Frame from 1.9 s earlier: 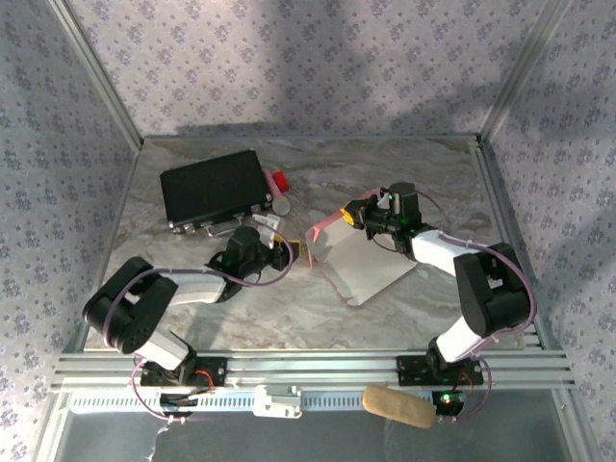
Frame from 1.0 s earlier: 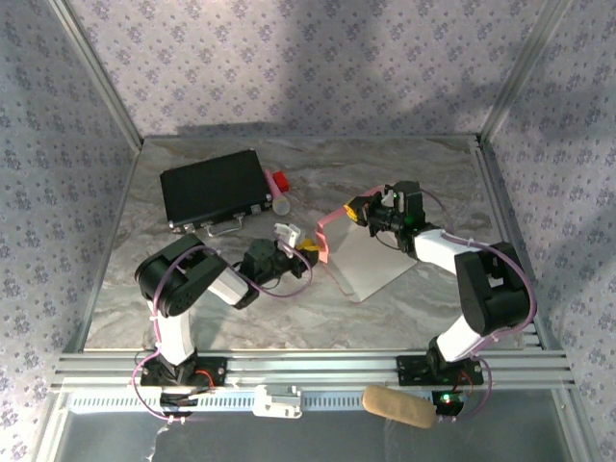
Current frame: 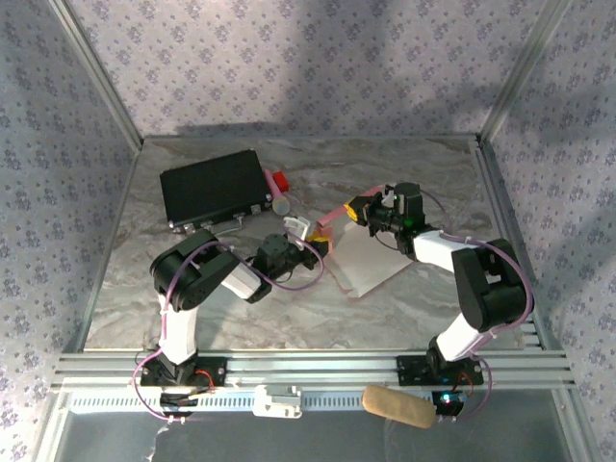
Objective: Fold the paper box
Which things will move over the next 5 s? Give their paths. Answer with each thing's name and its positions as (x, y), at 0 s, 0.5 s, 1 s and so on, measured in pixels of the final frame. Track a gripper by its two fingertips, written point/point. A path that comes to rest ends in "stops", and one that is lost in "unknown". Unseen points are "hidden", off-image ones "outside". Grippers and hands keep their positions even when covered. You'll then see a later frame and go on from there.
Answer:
pink and white paper box: (363, 241) (363, 240) (364, 238) (354, 231) (342, 223) (333, 244) (333, 246) (336, 247) (337, 249) stops
robot's left gripper: (319, 233)/(328, 238) (322, 232)/(328, 234) (323, 228)/(328, 230) (321, 227)/(324, 227) (297, 210)/(297, 210) (284, 228)/(284, 228) (285, 230)/(285, 230) (287, 231)/(287, 231) (290, 232)/(290, 232) (292, 231)/(292, 231) (295, 231)/(296, 231)
robot's right gripper: (345, 205)/(345, 206) (346, 204)/(346, 204) (350, 202)/(350, 203) (349, 202)/(350, 207) (380, 175)/(386, 189) (367, 181)/(378, 193) (363, 189)/(374, 199) (357, 200)/(366, 210) (357, 195)/(364, 205) (380, 235)/(388, 245) (372, 244)/(381, 253)

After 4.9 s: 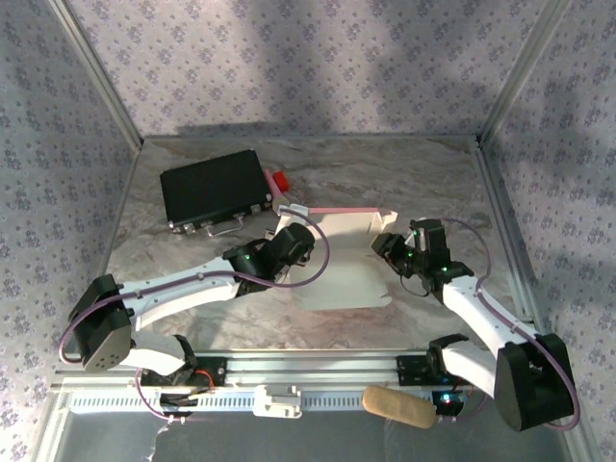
pink and white paper box: (338, 253) (339, 252) (339, 252) (334, 243) (311, 214) (306, 223) (302, 224) (301, 223) (302, 220) (305, 218) (309, 216)
robot's left gripper: (295, 231)/(295, 231) (298, 230)/(298, 230) (298, 230)/(298, 230) (293, 224)/(293, 224) (263, 190)/(263, 190) (267, 198)/(267, 198) stops
robot's right gripper: (373, 244)/(382, 253) (372, 244)/(380, 252) (365, 240)/(372, 245) (358, 238)/(366, 243) (403, 183)/(408, 185) (372, 198)/(373, 197) (360, 205)/(362, 204) (350, 202)/(353, 200) (345, 200)/(350, 198) (346, 197)/(354, 194) (345, 195)/(355, 192)

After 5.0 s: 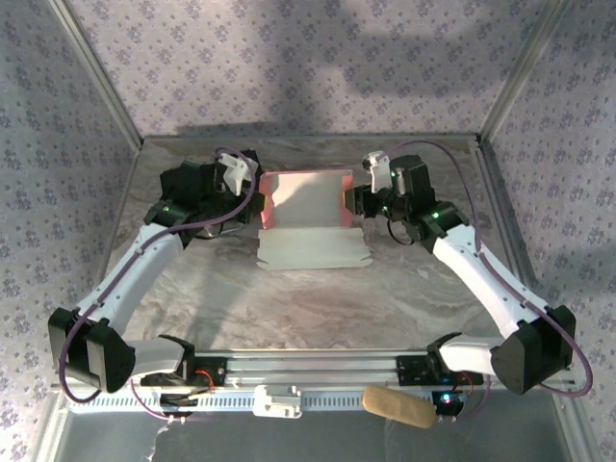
pink and white paper box: (309, 216) (309, 217) (312, 226) (317, 252) (318, 251) (318, 251) (318, 249) (319, 250) (319, 253) stops
robot's left gripper: (266, 199)/(267, 199) (266, 199)/(266, 199) (271, 210)/(271, 210) (282, 238)/(282, 238) stops
robot's right gripper: (345, 195)/(355, 192) (347, 194)/(348, 194) (349, 203)/(349, 202) (351, 235)/(352, 235) (352, 233)/(352, 233) (351, 234)/(355, 234) (351, 236)/(355, 236) (353, 235)/(353, 235) (355, 236)/(355, 236) (354, 242)/(359, 242) (357, 242)/(357, 242)

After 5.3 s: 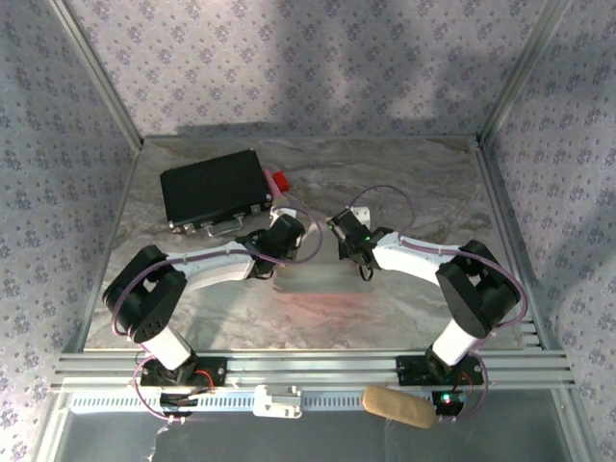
robot's left gripper: (280, 240)/(285, 241) (280, 240)/(286, 241) (283, 242)/(283, 242) (279, 245)/(280, 245) (275, 244)/(280, 245) (280, 244)/(280, 244) (270, 237)/(289, 238) (270, 251)/(285, 252) (277, 246)/(283, 247) (281, 246)/(281, 246) (271, 232)/(291, 233)

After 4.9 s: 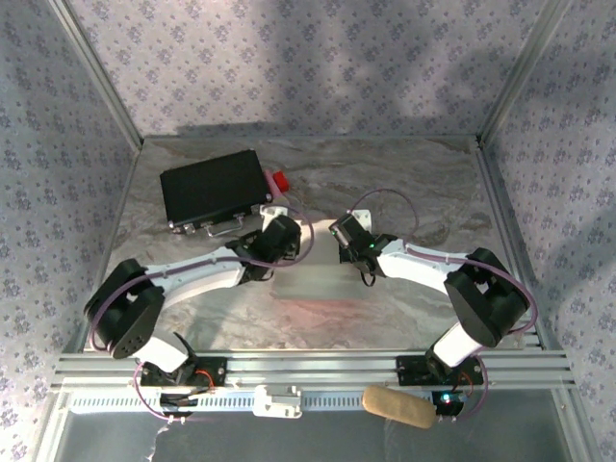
pink and white paper box: (319, 258) (318, 258) (318, 255) (317, 253) (316, 254) (322, 246) (324, 242) (316, 243) (301, 255) (298, 263) (300, 264)
robot's left gripper: (272, 236)/(292, 237) (275, 240)/(291, 241) (280, 237)/(286, 238) (283, 236)/(283, 236) (268, 239)/(285, 239) (267, 243)/(288, 235) (281, 269)/(298, 254) (291, 259)/(292, 259) (270, 231)/(270, 231) (296, 232)/(296, 232) (310, 216)/(313, 229)
robot's right gripper: (356, 245)/(357, 245) (356, 244)/(357, 244) (357, 244)/(357, 244) (356, 244)/(356, 244) (356, 247)/(357, 247) (363, 250)/(364, 250) (361, 252)/(361, 252) (355, 254)/(361, 259) (363, 217)/(378, 229) (367, 226)/(379, 231) (357, 242)/(369, 246)

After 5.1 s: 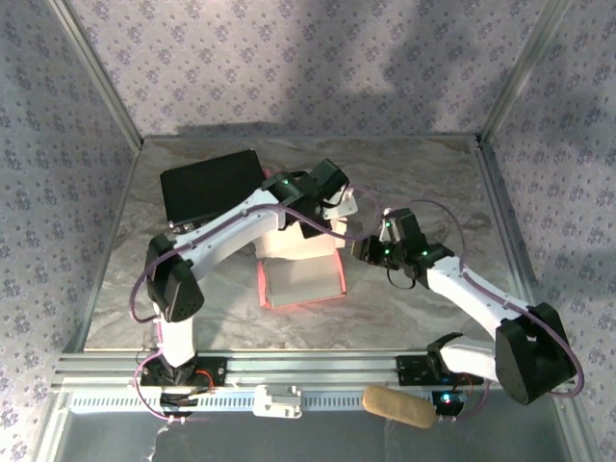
pink and white paper box: (300, 264) (301, 263) (306, 262) (309, 258) stops
robot's left gripper: (315, 211)/(320, 225) (240, 260)/(253, 262) (253, 291)/(263, 289) (267, 280)/(275, 278) (251, 273)/(256, 271) (264, 269)/(267, 267) (253, 268)/(263, 263) (262, 270)/(272, 264) (269, 269)/(278, 264) (268, 268)/(278, 262) (251, 268)/(257, 264)
robot's right gripper: (355, 248)/(366, 252) (342, 273)/(353, 274) (344, 272)/(349, 272) stops

